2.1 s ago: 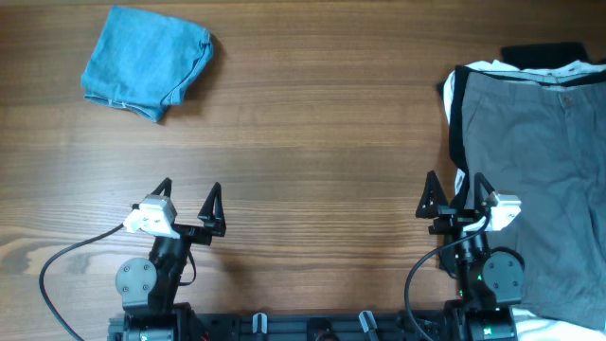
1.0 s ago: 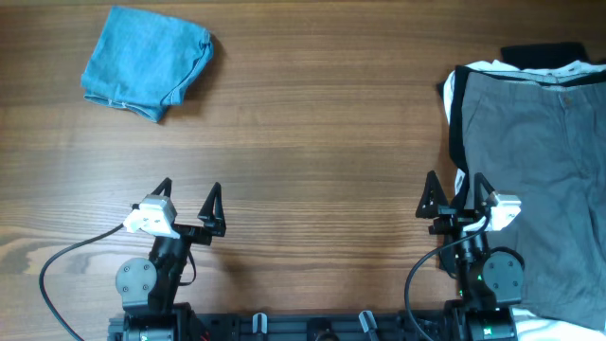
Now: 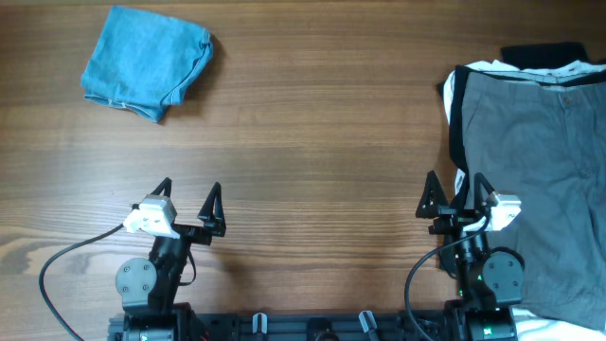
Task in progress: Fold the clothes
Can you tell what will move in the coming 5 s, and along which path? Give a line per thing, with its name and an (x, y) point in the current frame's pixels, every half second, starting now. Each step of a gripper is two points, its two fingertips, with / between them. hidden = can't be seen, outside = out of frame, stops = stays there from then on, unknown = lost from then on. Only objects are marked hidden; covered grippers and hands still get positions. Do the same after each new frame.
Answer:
gray shorts: (540, 194) (540, 194) (540, 194) (540, 194) (536, 192) (515, 180) (482, 175) (445, 172) stops
robot's left gripper: (170, 179)/(216, 184) (151, 171)/(203, 175) (141, 117)/(191, 105) (152, 117)/(200, 106) (152, 117)/(200, 106) (145, 113)/(196, 105) (98, 118)/(161, 109) (254, 101)/(287, 106) (304, 133)/(321, 138) (281, 116)/(310, 122) (309, 127)/(309, 127)
robot's right gripper: (431, 172)/(476, 175) (417, 186)/(470, 167) (436, 54)/(473, 60) (458, 103)/(482, 114) (469, 115)/(469, 115) (472, 59)/(472, 59) (275, 116)/(311, 106) (417, 67)/(444, 81) (415, 70)/(445, 85) stops

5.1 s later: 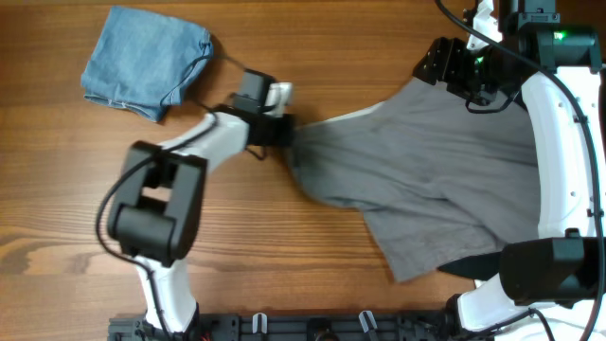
gray shorts: (440, 173) (344, 171) (343, 171) (270, 148) (270, 148) (279, 146) (302, 142) (307, 141) stops
robot's left gripper: (288, 135)/(288, 135) (203, 132)/(221, 128) (295, 109)/(296, 109) (204, 90)/(205, 89) (218, 79)/(229, 76) (199, 96)/(226, 93) (157, 140)/(204, 129) (146, 183)/(172, 165) (167, 177)/(167, 177) (164, 180)/(176, 171) (165, 186)/(177, 176)
robot's right gripper: (415, 72)/(447, 86) (416, 72)/(448, 84) (421, 70)/(454, 82) (421, 102)/(454, 112) (386, 128)/(387, 128) (408, 98)/(408, 98) (409, 67)/(420, 72) (400, 170)/(417, 180) (361, 266)/(381, 276) (350, 284)/(370, 298) (360, 280)/(370, 289)

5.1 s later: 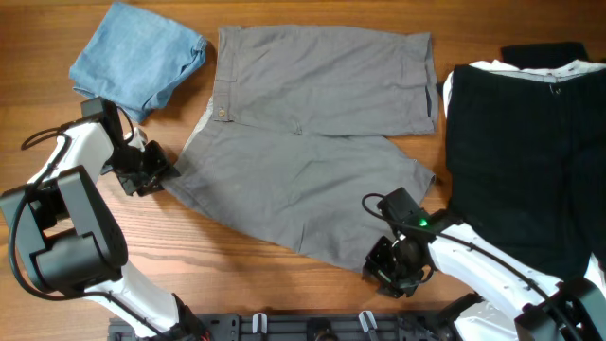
gray shorts: (309, 139) (309, 139) (309, 140) (309, 139) (308, 136) (305, 131) (311, 124) (322, 119) (328, 115) (313, 131) (304, 136)
robot's left gripper: (165, 188)/(179, 176) (164, 189)/(183, 174) (165, 188)/(187, 173) (164, 189)/(188, 173) (164, 194)/(190, 177) (177, 192)/(177, 192) (148, 175)/(148, 175) (182, 125)/(182, 125) (182, 133)/(216, 120) (224, 150)/(225, 150) (167, 130)/(167, 130)
robot's right gripper: (364, 278)/(377, 290) (368, 268)/(377, 277) (370, 250)/(388, 264) (360, 268)/(375, 278) (370, 244)/(370, 244) (378, 238)/(379, 238) (424, 133)/(424, 133) (436, 66)/(437, 67) (387, 40)/(415, 52) (414, 96)/(440, 107) (362, 162)/(363, 162)

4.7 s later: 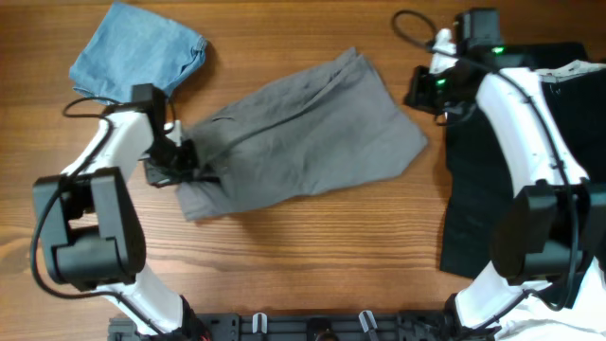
gray shorts: (303, 141) (305, 133) (311, 133) (319, 135) (324, 138) (326, 142) (329, 147) (324, 132) (322, 122) (325, 128) (334, 130)
robot's left gripper: (193, 180)/(193, 180) (214, 93)/(215, 93) (315, 107)/(356, 114) (271, 116)/(271, 116) (273, 142)/(273, 142) (284, 176)/(299, 175) (287, 172)/(290, 172) (261, 116)/(261, 116) (298, 149)/(298, 149) (233, 140)/(238, 137) (273, 148)/(300, 131)
robot's right gripper: (405, 101)/(409, 103) (359, 168)/(361, 169) (358, 169)/(365, 171) (351, 99)/(356, 100) (374, 138)/(375, 138) (362, 184)/(363, 184) (367, 109)/(376, 109) (349, 130)/(363, 130) (366, 86)/(372, 86) (364, 159)/(364, 159) (359, 146)/(360, 146)

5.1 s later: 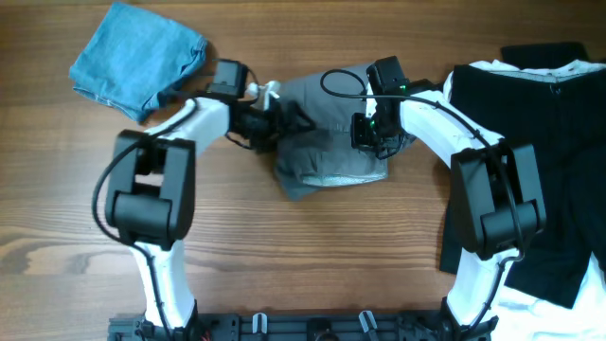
gray shorts: (336, 130) (336, 141) (138, 36) (136, 37) (144, 23) (148, 45) (145, 51) stops
robot's left gripper: (290, 143)/(315, 128) (316, 152)/(317, 152) (121, 16)/(123, 14) (134, 41)/(135, 40) (160, 15)/(168, 8) (80, 55)/(87, 45) (140, 71)/(152, 63) (114, 84)/(174, 102) (110, 152)/(180, 172) stops
robot's right gripper: (359, 146)/(360, 146) (373, 153)/(373, 153) (383, 117)/(384, 117) (384, 126)/(385, 126) (385, 131)/(386, 131) (385, 131)/(386, 131) (385, 127)/(386, 127) (469, 155)/(534, 142) (469, 183)/(529, 180) (516, 175)/(595, 177) (457, 172)/(505, 181)

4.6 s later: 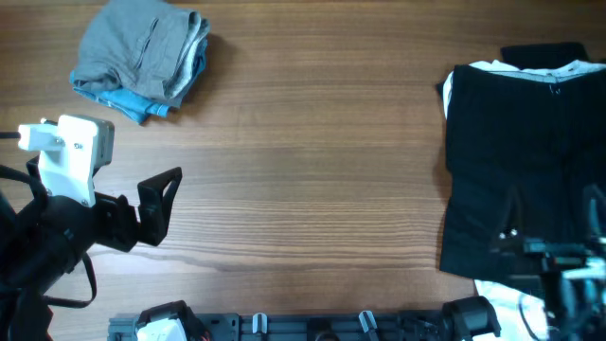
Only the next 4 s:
robot's left gripper: (110, 152)/(179, 171) (110, 152)/(179, 171) (110, 152)/(179, 171) (110, 152)/(179, 171) (110, 152)/(179, 171) (110, 152)/(179, 171) (110, 152)/(179, 171) (116, 139)/(191, 166) (139, 163)/(202, 177)
robot's right gripper: (514, 178)/(589, 182) (446, 173)/(492, 183) (439, 175)/(478, 186) (439, 175)/(478, 186) (503, 167)/(498, 189) (442, 168)/(495, 170) (437, 172)/(490, 174) stops

